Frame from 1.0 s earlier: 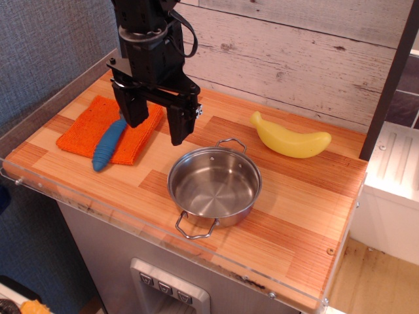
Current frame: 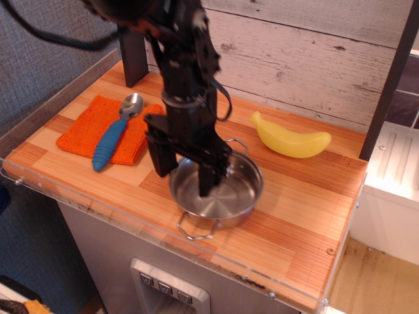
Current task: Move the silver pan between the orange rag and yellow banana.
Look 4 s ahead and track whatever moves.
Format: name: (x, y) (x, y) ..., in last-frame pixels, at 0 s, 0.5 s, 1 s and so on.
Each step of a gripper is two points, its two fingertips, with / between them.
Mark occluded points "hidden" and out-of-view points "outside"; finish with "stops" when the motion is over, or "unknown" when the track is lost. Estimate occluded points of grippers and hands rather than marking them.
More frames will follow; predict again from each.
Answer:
silver pan: (217, 188) (227, 188) (234, 198) (212, 167) (191, 113) (206, 118) (211, 120) stops
black robot gripper: (162, 175)/(204, 195) (176, 191)/(210, 209) (181, 200)/(196, 207) (167, 163)/(178, 169) (150, 114)/(159, 118) (168, 121)/(178, 126) (172, 126)/(182, 129) (151, 97)/(185, 104) (122, 89)/(161, 100)

